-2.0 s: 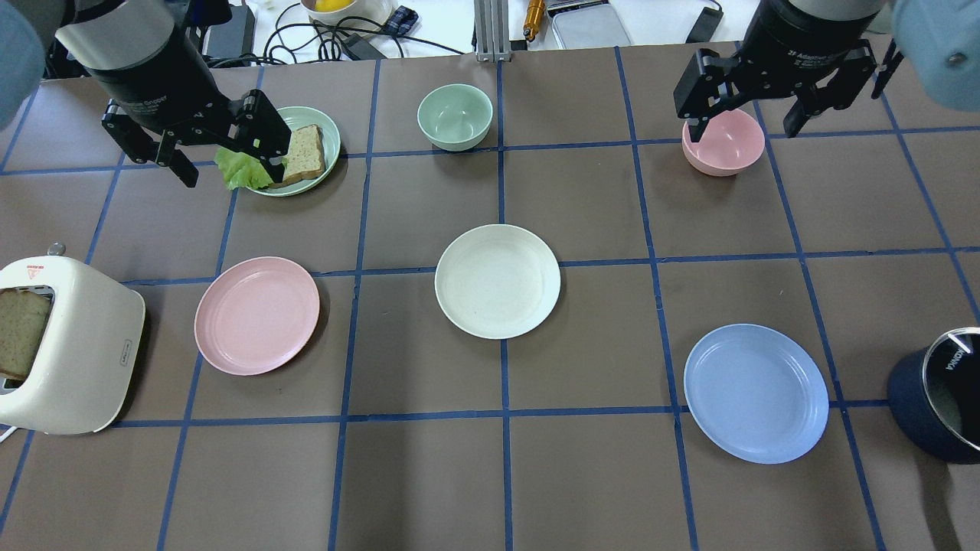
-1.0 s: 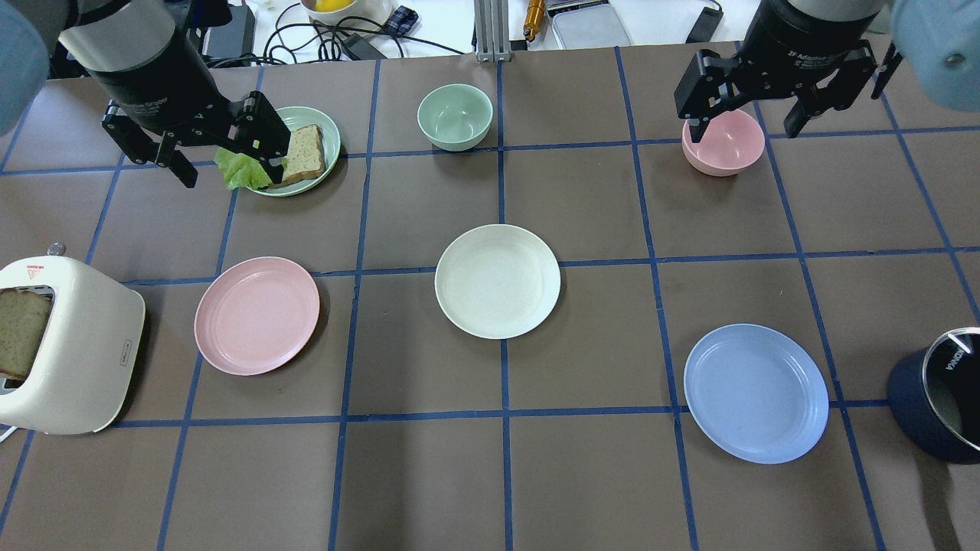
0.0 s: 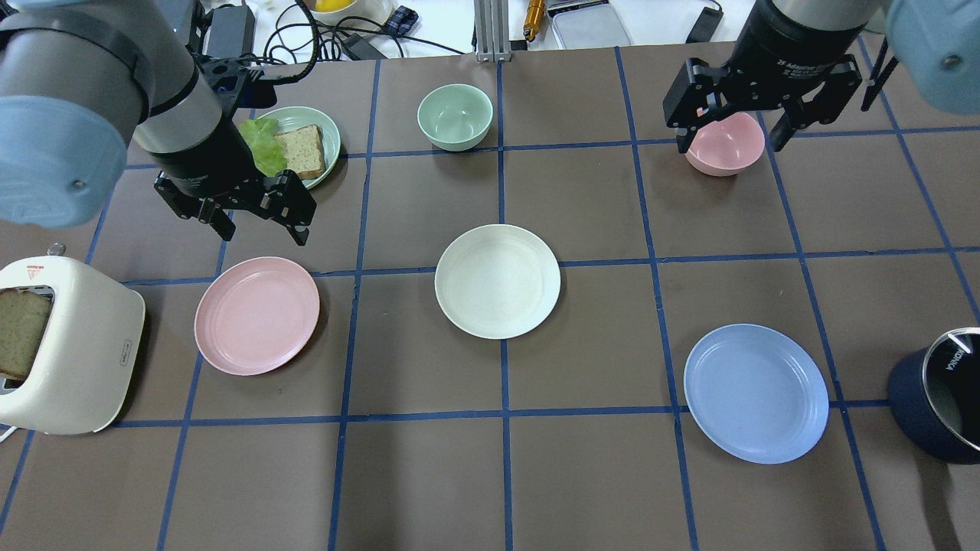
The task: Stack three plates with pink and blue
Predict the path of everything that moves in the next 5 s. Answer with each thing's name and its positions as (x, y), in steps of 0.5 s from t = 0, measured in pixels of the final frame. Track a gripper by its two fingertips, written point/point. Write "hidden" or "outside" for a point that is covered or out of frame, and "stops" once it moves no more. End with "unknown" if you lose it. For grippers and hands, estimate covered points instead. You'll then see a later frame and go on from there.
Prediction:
pink plate: (257, 315) (257, 315) (257, 315) (257, 315) (257, 315) (257, 315) (259, 312) (266, 292) (296, 262) (360, 262) (401, 270)
blue plate: (755, 393) (755, 393) (755, 393) (755, 393) (754, 394) (752, 396) (746, 368) (706, 322) (633, 278) (586, 264) (619, 251)
robot's left gripper: (234, 236)/(302, 240) (267, 255)/(325, 266) (289, 281)/(336, 294) (294, 293)/(337, 310) (294, 310)/(335, 327) (301, 322)/(336, 336) (310, 325)/(324, 331) (303, 313)/(306, 314) (342, 286)/(344, 288) (403, 296)/(406, 298) (441, 313)/(443, 315)
robot's right gripper: (684, 147)/(769, 146) (666, 222)/(742, 220) (703, 287)/(764, 269) (768, 340)/(816, 311) (775, 365)/(819, 338) (779, 366)/(801, 352) (792, 341)/(796, 338) (776, 291)/(778, 290) (692, 270)/(694, 270) (638, 258)/(640, 258) (679, 241)/(681, 241)

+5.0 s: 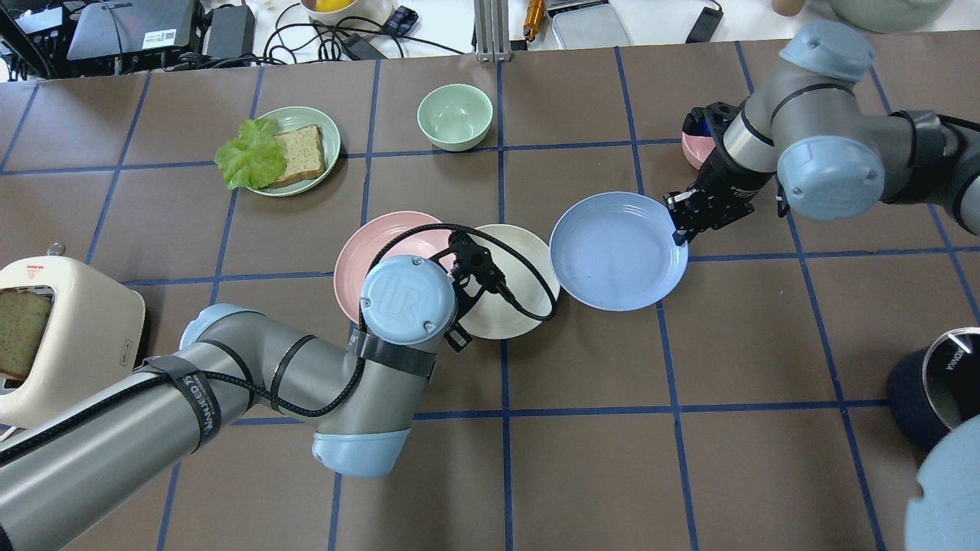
pink plate: (398, 269) (432, 278) (467, 286) (489, 292) (498, 293) (504, 290) (505, 285) (503, 282) stops
robot's left gripper: (437, 311)/(439, 313) (475, 336)/(477, 339) (497, 351)/(499, 353) (520, 343)/(522, 346) (522, 347)/(523, 349) (524, 342)/(525, 345) (524, 338)/(525, 341) (521, 335)/(522, 338) (520, 325)/(525, 337) (514, 290)/(535, 345) (495, 267)/(522, 327)

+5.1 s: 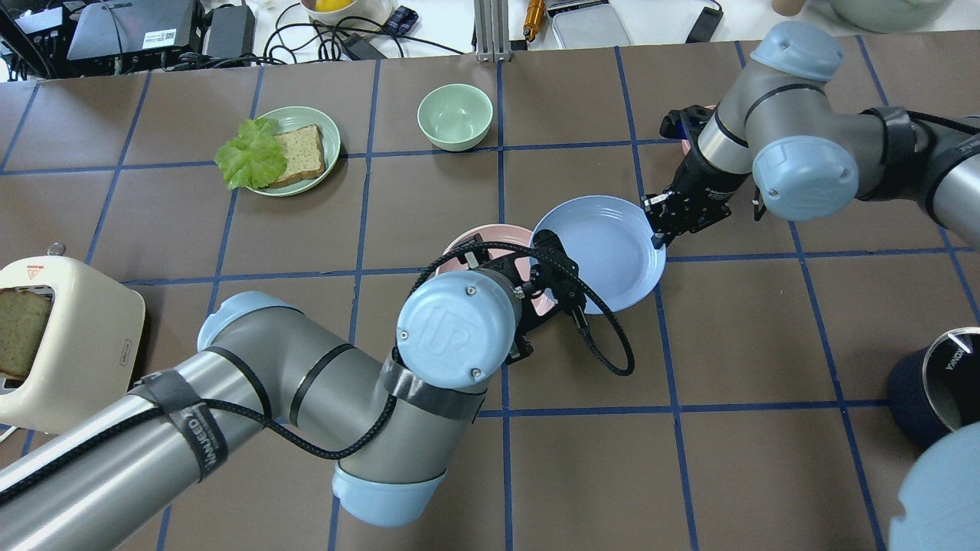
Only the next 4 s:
blue plate: (597, 254) (546, 268) (496, 283) stops
robot's left gripper: (486, 263)/(514, 323) (414, 231)/(453, 293) (318, 194)/(368, 253) (226, 183)/(287, 229) (190, 193)/(264, 220) (163, 218)/(243, 229) (168, 230)/(251, 228) (176, 241)/(259, 231) (181, 247)/(263, 234)
robot's right gripper: (657, 245)/(659, 245) (605, 261)/(608, 261) (558, 276)/(561, 276) (552, 273)/(570, 274) (575, 203)/(636, 206) (693, 167)/(773, 165) (726, 170)/(814, 166) stops

